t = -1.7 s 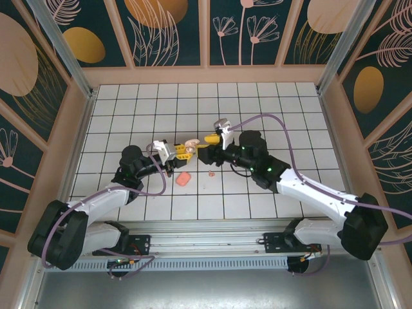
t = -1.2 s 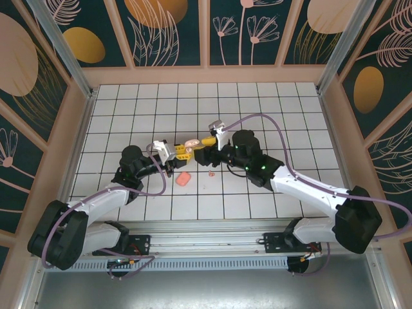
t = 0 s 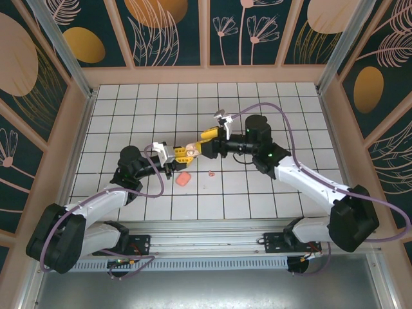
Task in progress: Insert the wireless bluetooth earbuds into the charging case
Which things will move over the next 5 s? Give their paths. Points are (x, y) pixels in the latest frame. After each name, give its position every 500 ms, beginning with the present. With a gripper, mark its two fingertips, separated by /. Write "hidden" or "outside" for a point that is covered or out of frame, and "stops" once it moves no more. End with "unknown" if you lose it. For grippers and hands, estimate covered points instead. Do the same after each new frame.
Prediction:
beige charging case: (193, 149) (193, 150) (192, 151) (200, 137) (215, 129) (228, 131) (232, 140) stops
robot's left gripper: (191, 153)/(192, 157) (191, 153)/(192, 157) (190, 152)/(191, 155) (195, 135)/(197, 137) (211, 126)/(213, 125) (228, 137)/(230, 136) (233, 142)/(235, 141) (231, 146)/(236, 143) (221, 143)/(229, 141) (189, 152)/(200, 153) (175, 170)/(188, 174)
robot's right gripper: (196, 144)/(202, 136) (193, 149)/(195, 142) (204, 154)/(207, 145) (230, 121)/(239, 120) (233, 128)/(243, 129) (244, 131)/(255, 133) stops

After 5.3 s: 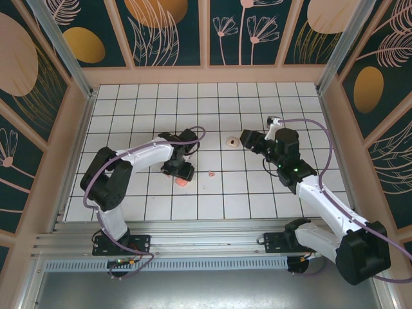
pink charging case: (183, 178) (182, 179) hidden hidden (194, 167) (198, 170) (201, 164) (205, 158) (211, 152) (218, 153) (215, 159)
robot's left gripper: (174, 175)/(186, 178) (176, 178)/(187, 181) (176, 176)/(184, 179) (184, 159)/(191, 164) (196, 165)/(198, 173) (196, 166)/(198, 175) (196, 165)/(198, 174) (195, 163)/(198, 174) (194, 149)/(201, 163) (205, 157)/(208, 170) (210, 158)/(211, 170)
robot's right gripper: (243, 132)/(253, 134) (240, 134)/(250, 136) (237, 133)/(247, 135) (226, 133)/(235, 134) (217, 151)/(222, 150) (204, 167)/(208, 167) (199, 171)/(203, 171) (198, 169)/(199, 169) (215, 157)/(216, 156) (223, 161)/(223, 159) (220, 165)/(219, 162)

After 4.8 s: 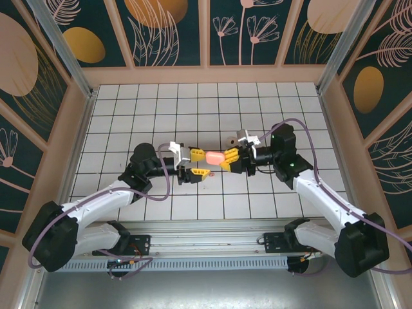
pink charging case: (216, 158) (214, 161) (211, 160) (206, 162) (206, 162) (206, 162) (206, 162) (207, 161) stops
robot's right gripper: (221, 163)/(221, 160) (220, 166)/(219, 163) (222, 161)/(222, 149) (211, 162)/(213, 148) (210, 163)/(211, 152) (210, 164)/(211, 156) (210, 162)/(211, 159) (211, 162)/(211, 158) (211, 163)/(212, 153) (215, 149)/(218, 140) (219, 143)/(223, 135)

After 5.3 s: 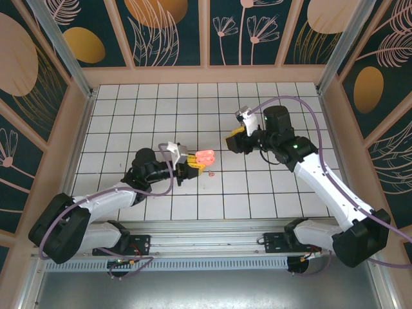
pink charging case: (205, 157) (183, 144) (172, 141) stops
pink earbud: (211, 173) (211, 173) (211, 173) (212, 175) (212, 176) (213, 177) (213, 178) hidden hidden hidden (214, 186)
robot's left gripper: (203, 161)/(205, 165) (183, 150)/(185, 152) (172, 147)/(175, 149) stops
robot's right gripper: (225, 140)/(232, 134) (218, 160)/(225, 157) (207, 169)/(214, 166) (201, 174)/(206, 172) (201, 178)/(207, 175) (204, 175)/(210, 172) (201, 180)/(207, 177) (205, 190)/(210, 187) (213, 186)/(221, 184) (211, 186)/(220, 185) (206, 181)/(214, 180)

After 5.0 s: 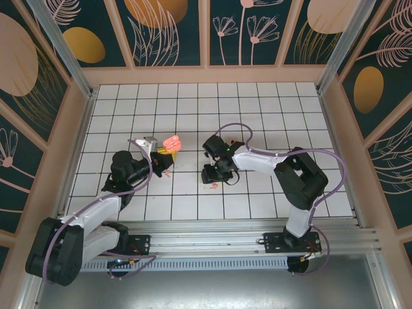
robot's right gripper: (207, 181)/(215, 180) (213, 184)/(222, 183) (210, 186)/(217, 186) (203, 180)/(210, 179) (207, 182)/(215, 182) (209, 186)/(217, 187) (207, 183)/(213, 183) (208, 183)/(211, 183) (217, 189)/(220, 187) (216, 189)/(218, 186) (213, 177)/(220, 174)

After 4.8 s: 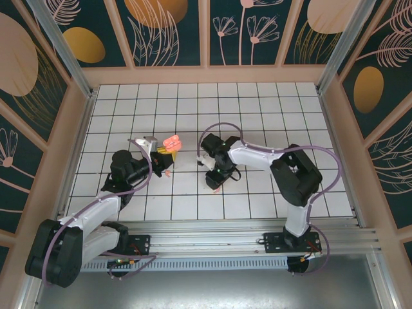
pink charging case: (172, 144) (172, 144) (172, 144) (172, 144) (172, 144) (173, 144) (176, 148) (186, 156) (191, 160) stops
pink earbud: (217, 189) (217, 189) (217, 189) (217, 189) (217, 190) (217, 190) hidden hidden (194, 155) (191, 156) (188, 158)
robot's left gripper: (172, 150)/(175, 151) (172, 150)/(174, 151) (172, 150)/(174, 151) (172, 150)/(174, 151) (172, 150)/(174, 152) (172, 150)/(175, 152) (176, 154)/(178, 156) (188, 165)/(190, 168) stops
robot's right gripper: (213, 186)/(218, 181) (215, 179)/(224, 179) (213, 185)/(221, 186) (213, 186)/(220, 187) (213, 187)/(220, 188) (216, 187)/(220, 188) (213, 161)/(217, 161) (203, 148)/(206, 145) (195, 153)/(197, 150) (195, 157)/(196, 154) (193, 160)/(194, 154)

